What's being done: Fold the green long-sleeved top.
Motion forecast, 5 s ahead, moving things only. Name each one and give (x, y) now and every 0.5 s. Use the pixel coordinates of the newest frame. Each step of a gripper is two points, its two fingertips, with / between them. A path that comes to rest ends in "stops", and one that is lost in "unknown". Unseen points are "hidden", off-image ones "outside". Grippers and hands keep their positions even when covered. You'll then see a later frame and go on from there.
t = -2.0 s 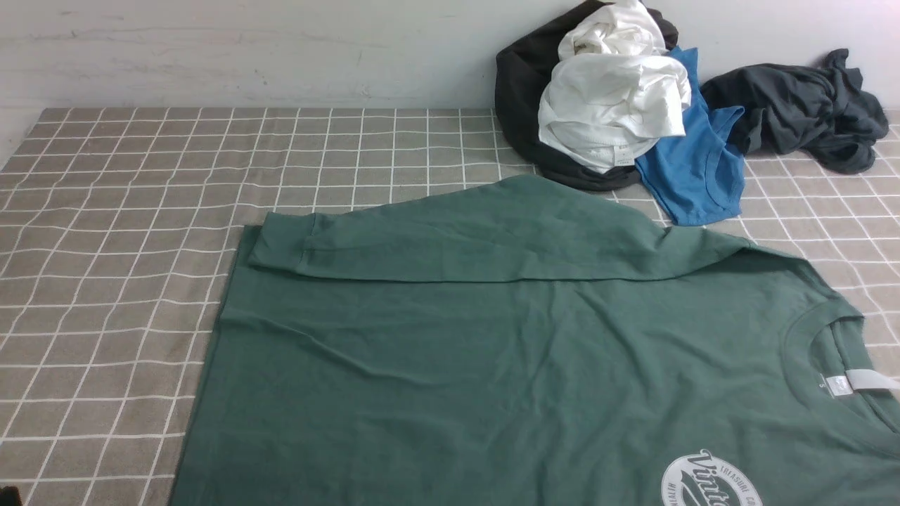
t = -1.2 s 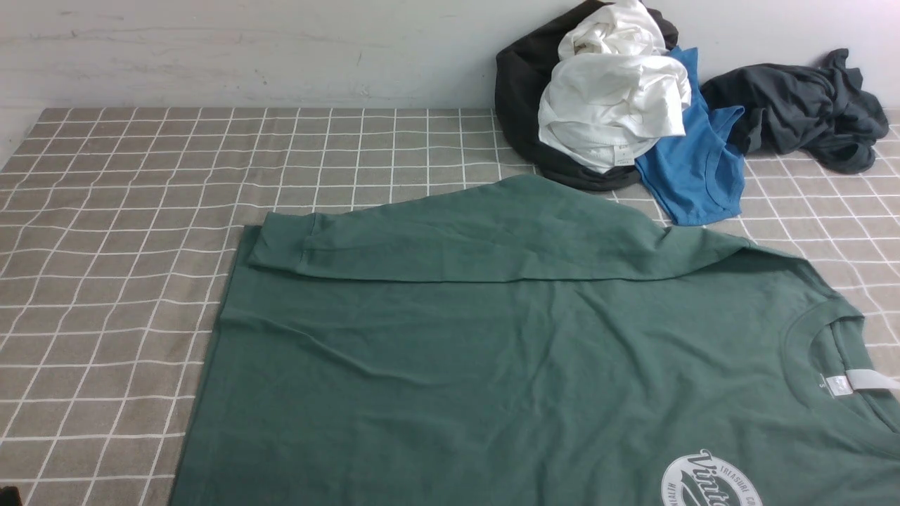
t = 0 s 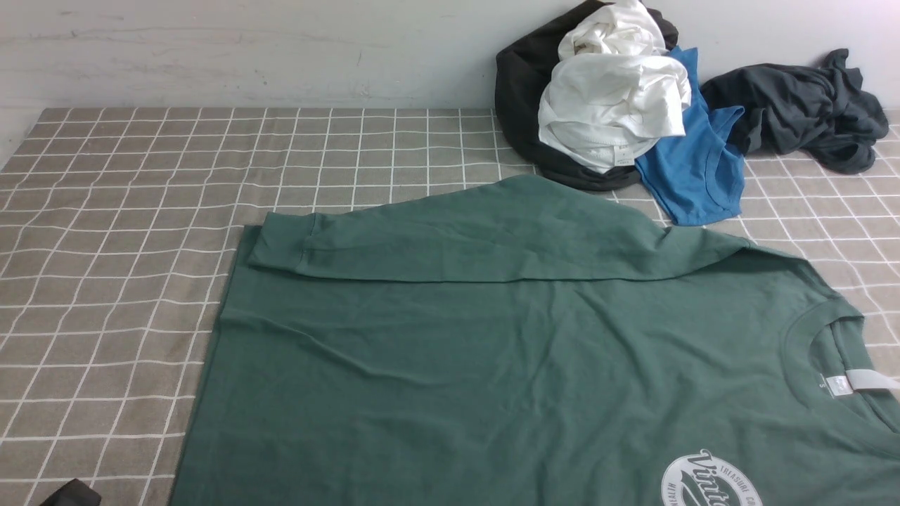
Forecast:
robot's left gripper: (84, 498)/(84, 498) (100, 482)/(100, 482) (62, 395)/(62, 395) outside outside outside (256, 409)/(261, 412) (268, 340)/(280, 346) (232, 232)/(286, 243) (261, 233)/(309, 241) (264, 248)/(296, 253)
robot's right gripper: outside outside outside (772, 400)/(772, 400) (772, 490)/(772, 490) (770, 483)/(770, 483) (766, 474)/(766, 474) (763, 460)/(763, 460) (785, 397)/(785, 397) (787, 422)/(787, 422) (787, 424)/(787, 424)

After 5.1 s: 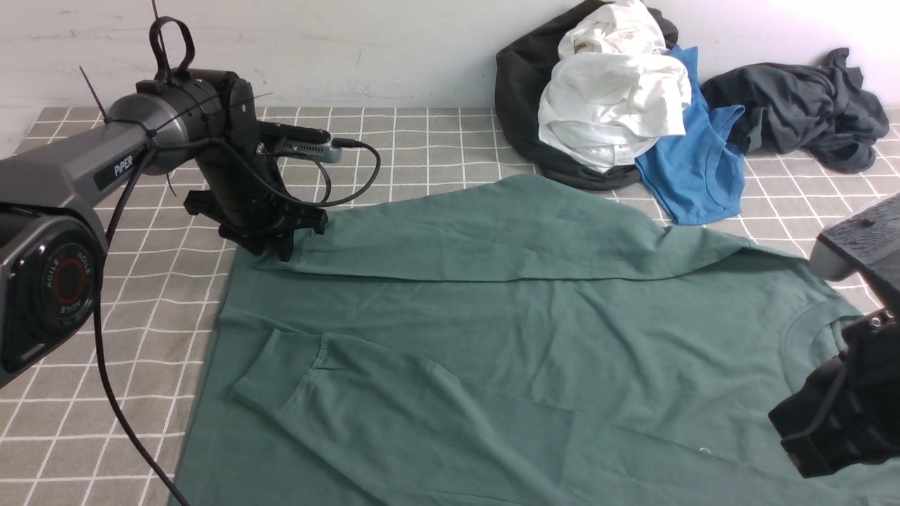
green long-sleeved top: (532, 365) (520, 351) (523, 377) stops
robot's left gripper: (269, 251)/(289, 254) (270, 190)/(272, 190) (204, 329)/(206, 329) (167, 460)/(206, 467) outside outside outside outside outside outside outside
robot's right gripper: (787, 424)/(787, 424) (794, 426)/(794, 426) (842, 434)/(842, 434) (826, 479)/(826, 479) (809, 505)/(809, 505) (810, 500)/(810, 500) (810, 500)/(810, 500) (810, 500)/(810, 500) (826, 502)/(831, 484) outside outside

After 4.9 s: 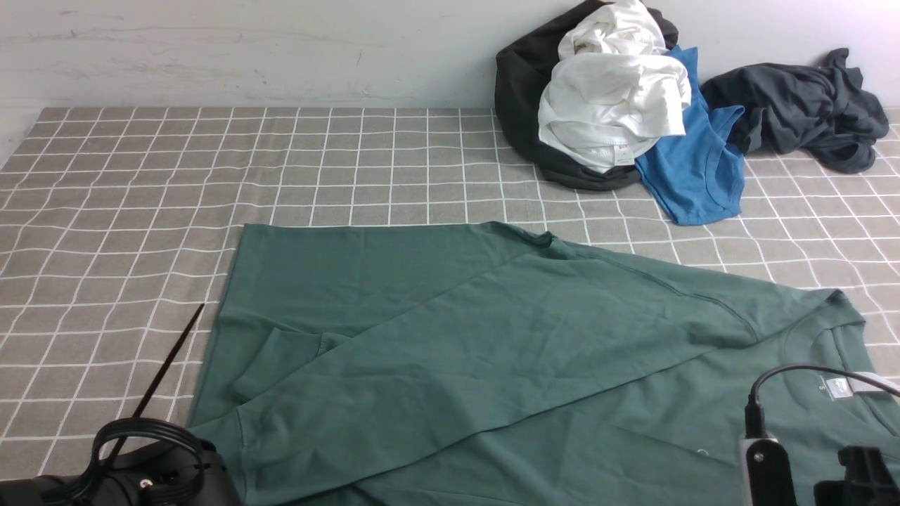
green long-sleeved top: (525, 378) (525, 378) (527, 374) (499, 346) (508, 309) stops
robot's left gripper: outside outside outside (229, 282)/(230, 284) (262, 209)/(263, 211) (260, 208)/(274, 226) (239, 184)/(267, 200) (306, 212)/(306, 212) (320, 206)/(320, 206) (334, 193)/(334, 193) (359, 301)/(359, 301)
robot's right gripper: outside outside outside/(817, 503) (772, 305)/(773, 303) (707, 242)/(708, 240) (696, 235)/(714, 222) (623, 257)/(651, 243) (574, 248)/(591, 240) (702, 204)/(728, 202) (876, 219)/outside (814, 312)/(872, 320)

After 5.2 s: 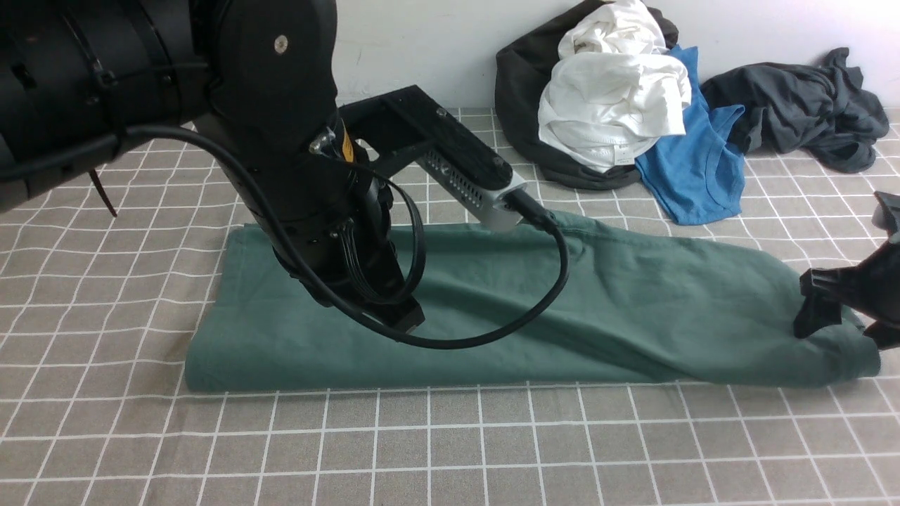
green long-sleeved top: (515, 308) (514, 310) (503, 310) (487, 309) (474, 309) (471, 314) stops
robot's left gripper: (359, 302)/(359, 302) (361, 299)/(361, 299) (331, 276)/(331, 276) (171, 219)/(171, 219) (6, 279)/(6, 279) (14, 323)/(14, 323) (13, 323)/(14, 323) (10, 321)/(11, 321) outside outside outside
robot's right gripper: (805, 331)/(865, 343) (786, 336)/(825, 337) outside (686, 96)/(693, 93) (397, 219)/(402, 217) (347, 215)/(393, 196) (358, 318)/(394, 299) (352, 308)/(386, 286) (430, 104)/(459, 87) (753, 206)/(763, 195) outside

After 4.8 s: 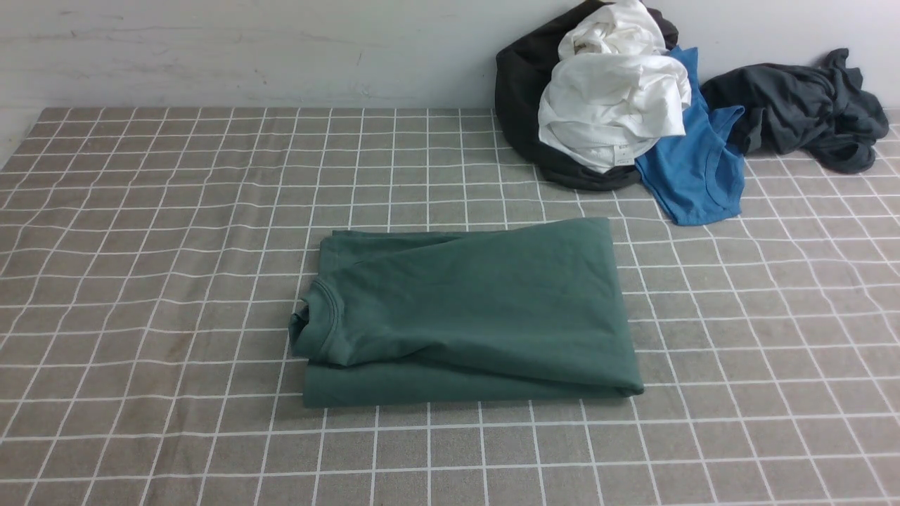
robot's left gripper: outside outside outside outside outside outside outside (13, 387)/(13, 387) outside outside outside
robot's right gripper: outside outside (891, 296)/(891, 296) outside outside stops

